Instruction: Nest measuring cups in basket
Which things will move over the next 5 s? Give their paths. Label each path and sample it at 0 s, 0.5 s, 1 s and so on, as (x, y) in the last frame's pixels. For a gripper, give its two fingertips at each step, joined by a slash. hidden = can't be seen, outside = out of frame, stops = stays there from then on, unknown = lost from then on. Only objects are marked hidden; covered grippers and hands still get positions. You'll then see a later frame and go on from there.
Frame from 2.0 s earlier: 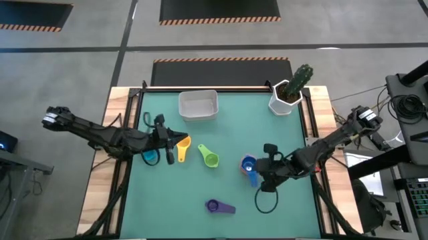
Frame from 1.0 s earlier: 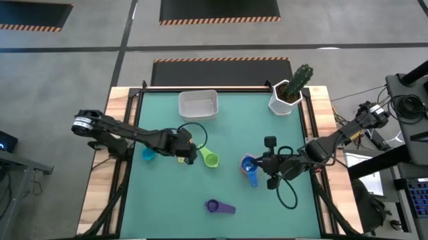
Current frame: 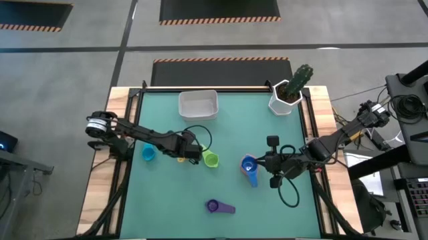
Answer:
yellow measuring cup: (183, 145) (189, 146) (210, 155) (229, 163) (239, 164) (244, 165) (246, 166) stops
robot's left gripper: (186, 145)/(188, 147) (190, 146)/(190, 146) (214, 154)/(214, 154) (234, 163)/(234, 163) (245, 164)/(245, 164) (248, 169)/(248, 169) (250, 168)/(251, 171) (238, 164)/(238, 168) (231, 162)/(231, 165) (230, 165)/(230, 168) (233, 166)/(233, 170)
robot's right gripper: (254, 161)/(254, 161) (254, 160)/(254, 160) (261, 155)/(261, 155) (264, 153)/(264, 153) stops

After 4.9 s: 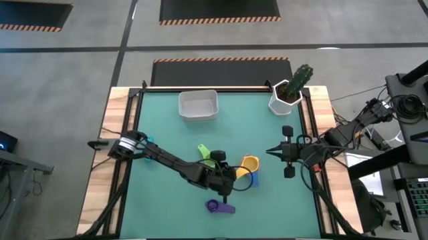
robot's left gripper: (232, 166)/(232, 169) (233, 169)/(233, 172) (241, 176)/(241, 176) (234, 176)/(234, 176) (237, 178)/(237, 178) (241, 179)/(241, 179) (236, 178)/(236, 178) (240, 181)/(240, 181) (245, 183)/(245, 183) (239, 180)/(239, 180) (234, 175)/(234, 175)
robot's right gripper: (266, 152)/(266, 152) (266, 152)/(266, 152) (266, 151)/(266, 151) (271, 163)/(271, 163) (265, 173)/(265, 173) (255, 179)/(255, 179) stops

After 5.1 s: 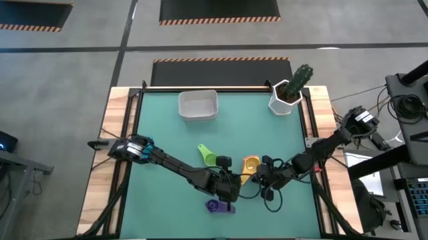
robot's left gripper: (234, 175)/(234, 175) (239, 178)/(239, 178) (239, 178)/(239, 178) (227, 176)/(227, 176) (206, 171)/(206, 171) (203, 169)/(203, 169) (202, 170)/(202, 173) (209, 159)/(208, 170) (213, 160)/(212, 170) (211, 163)/(211, 170) (211, 164)/(211, 165)
robot's right gripper: (252, 181)/(252, 181) (246, 182)/(246, 182) (253, 177)/(253, 177) (258, 183)/(258, 183) (254, 178)/(254, 178) (254, 168)/(254, 168) (259, 161)/(259, 161) (262, 159)/(262, 159) stops

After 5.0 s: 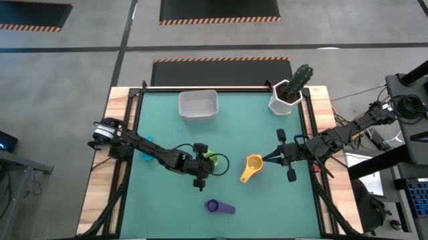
green measuring cup: (209, 157) (222, 155) (237, 157) (242, 160) (246, 162) (249, 164) stops
robot's left gripper: (211, 164)/(211, 165) (225, 161)/(225, 161) (245, 162)/(245, 162) (249, 164)/(249, 164) (253, 164)/(254, 165) (256, 165)/(256, 165) (257, 167)/(257, 167) (256, 165)/(259, 171) (248, 157)/(247, 162) (238, 150)/(238, 150) (238, 155)/(238, 155)
robot's right gripper: (262, 159)/(262, 159) (263, 159)/(263, 159) (269, 156)/(269, 156) stops

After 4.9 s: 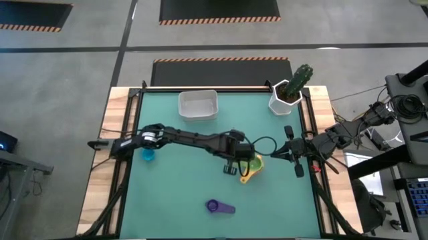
robot's left gripper: (238, 154)/(238, 154) (239, 161)/(239, 161) (240, 162)/(240, 162) (238, 161)/(238, 161) (240, 169)/(240, 169) (242, 171)/(242, 171) (243, 173)/(243, 173) (242, 171)/(242, 171) (242, 173)/(242, 173) stops

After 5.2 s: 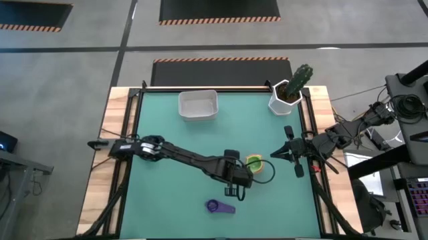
light blue measuring cup: (148, 150) (148, 150) (148, 150) (148, 150) hidden hidden hidden (211, 161) (229, 164) (247, 168) (253, 171)
robot's left gripper: (237, 173)/(237, 173) (218, 163)/(218, 163) (186, 154)/(186, 154) (154, 149)/(154, 149) (152, 149)/(156, 150) (151, 151)/(158, 153) (155, 155)/(155, 155) (200, 168)/(200, 168) (224, 171)/(224, 171) (240, 175)/(240, 175) (247, 172)/(247, 172)

